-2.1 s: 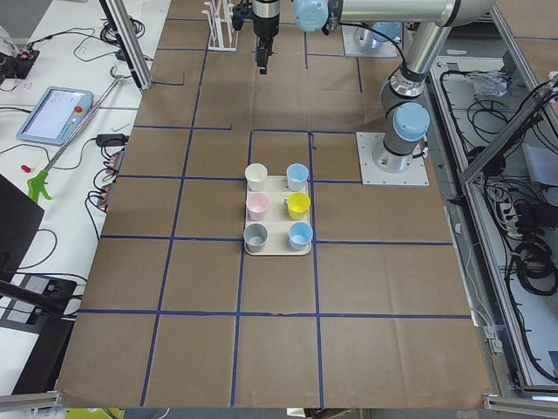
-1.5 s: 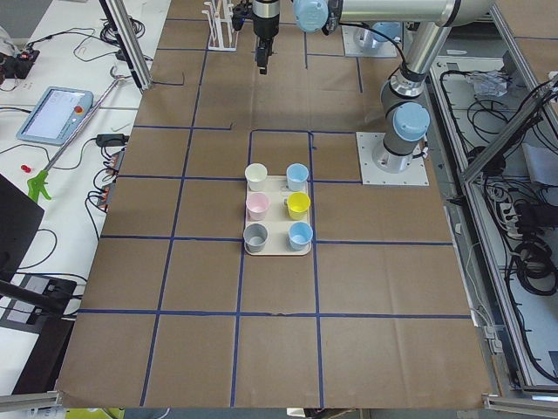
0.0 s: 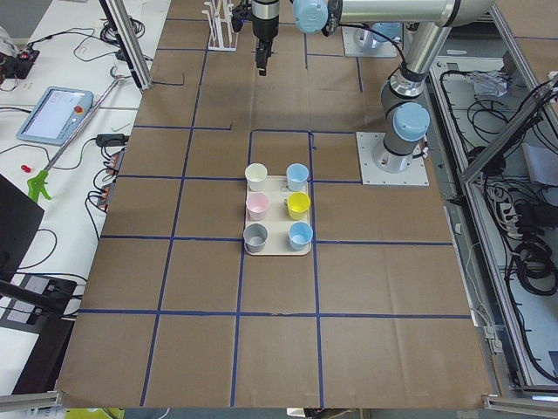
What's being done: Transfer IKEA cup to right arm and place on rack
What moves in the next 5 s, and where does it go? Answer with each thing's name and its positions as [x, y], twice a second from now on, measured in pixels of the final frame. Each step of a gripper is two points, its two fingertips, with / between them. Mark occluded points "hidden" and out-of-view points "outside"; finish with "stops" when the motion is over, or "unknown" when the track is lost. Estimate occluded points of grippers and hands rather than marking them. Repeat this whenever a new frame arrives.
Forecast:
cream white cup: [256, 176] [256, 176] [256, 176] [256, 176] [256, 176] [256, 176] [256, 177] [256, 176] [256, 169] [253, 158] [233, 127]
robot's left gripper: [263, 76]/[268, 58] [258, 90]/[264, 72] [255, 115]/[261, 95] [253, 126]/[258, 106] [259, 153]/[261, 133] [255, 174]/[257, 154] [255, 177]/[257, 158] [255, 174]/[256, 163] [256, 166]/[256, 166] [256, 150]/[256, 150] [241, 125]/[241, 125]

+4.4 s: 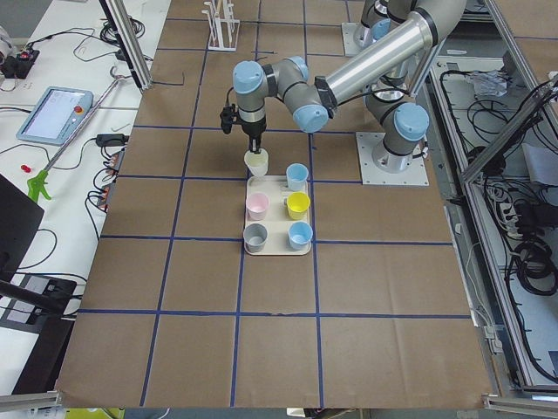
cream white cup: [256, 162] [236, 132] [215, 101] [207, 70] [209, 42] [222, 32] [226, 29] stops
robot's left gripper: [258, 153]/[258, 152] [243, 129]/[243, 129] [222, 99]/[222, 98] [202, 52]/[203, 52] [217, 37]/[218, 37] [232, 29]/[233, 28] [238, 23]/[239, 23] stops
robot's right gripper: outside outside outside outside outside outside/[254, 5] outside/[256, 15] [237, 0]/[250, 20] [228, 9]/[242, 28] [223, 14]/[238, 33] [219, 16]/[235, 35]

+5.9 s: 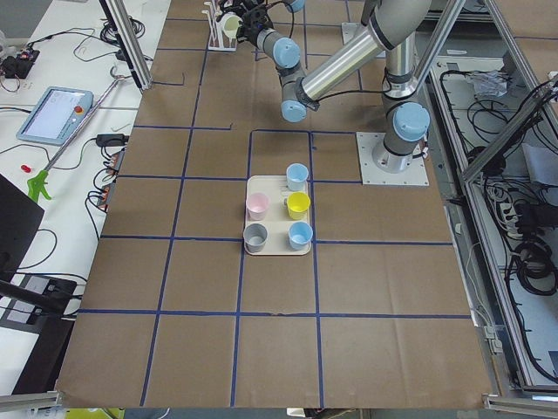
cream white cup: [229, 26] [230, 25] [231, 24] [231, 24] hidden hidden hidden hidden hidden [205, 2] [206, 8]
robot's left gripper: [241, 23]/[241, 23] [236, 26]/[244, 21] [232, 29]/[249, 18] [221, 39]/[240, 26] [200, 59]/[214, 40] [204, 58]/[210, 35] [238, 66]/[238, 46] [259, 75]/[258, 57] [274, 90]/[274, 71] [291, 123]/[292, 102] [299, 144]/[300, 123]
robot's right gripper: [218, 23]/[229, 36] [219, 23]/[229, 36] [219, 24]/[229, 35] [217, 21]/[227, 33] [210, 10]/[219, 21] outside outside outside outside outside [195, 3]/outside

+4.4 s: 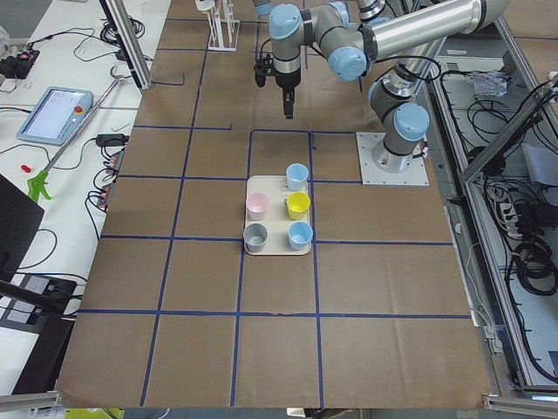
cream white cup: [205, 2] [206, 7] [206, 16] [206, 19] [206, 19] [206, 19] [206, 19] [206, 19] [206, 19] hidden hidden
light blue cup: [297, 176] [297, 176] [297, 176] [297, 176] [297, 176] [297, 176] [295, 176] [281, 156] [256, 126] [215, 86] [185, 52]
robot's left gripper: [290, 118]/[291, 98] [298, 142]/[299, 121] [299, 159]/[299, 139] [300, 171]/[299, 152] [300, 179]/[298, 159] [299, 181]/[298, 163] [295, 171]/[295, 169] [289, 154]/[289, 153] [259, 118]/[259, 118] [216, 74]/[216, 73] [187, 45]/[187, 44]
robot's right gripper: outside [195, 2]/outside [196, 6]/outside [196, 4]/outside outside outside outside outside outside outside outside

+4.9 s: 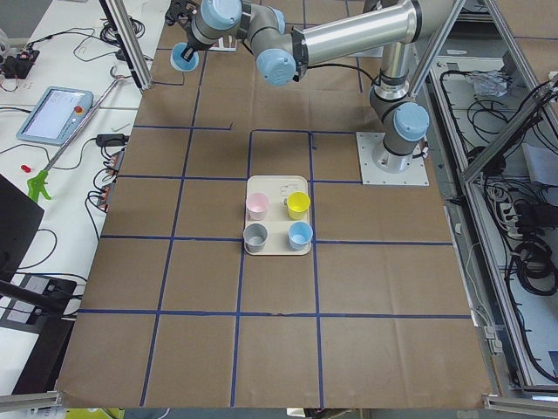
light blue cup: [184, 57] [188, 38] [212, 33] [225, 31] [230, 31] stops
robot's left gripper: [190, 51]/[191, 50] [193, 33]/[193, 32] [221, 31]/[221, 30] [236, 27]/[236, 27] [242, 28]/[243, 27] [243, 28]/[243, 28] [242, 28]/[243, 28] [242, 28]/[243, 28] [243, 28]/[243, 27] [242, 27]/[243, 27] [237, 29]/[243, 26]
robot's right gripper: outside outside/[249, 13] [239, 4]/[253, 23] [240, 8]/[254, 27] [237, 11]/[252, 29] [232, 17]/[247, 35] [226, 18]/[241, 36] [224, 21]/[240, 38] stops

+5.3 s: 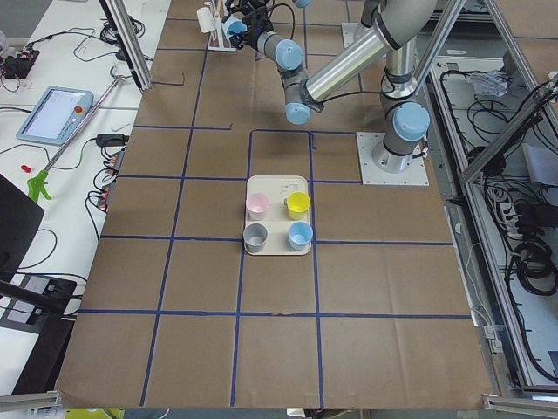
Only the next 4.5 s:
light blue cup: [234, 28] [226, 17] [219, 7] [214, 0] hidden hidden hidden hidden hidden [210, 3]
robot's left gripper: [233, 32]/[247, 24] [224, 43]/[243, 29] [207, 64]/[222, 47] [197, 81]/[206, 61] [225, 77]/[227, 57] [259, 70]/[259, 52] [266, 76]/[266, 58] stops
robot's right gripper: [225, 23]/[237, 37] [222, 19]/[234, 33] outside/[220, 11] outside outside outside outside outside outside outside

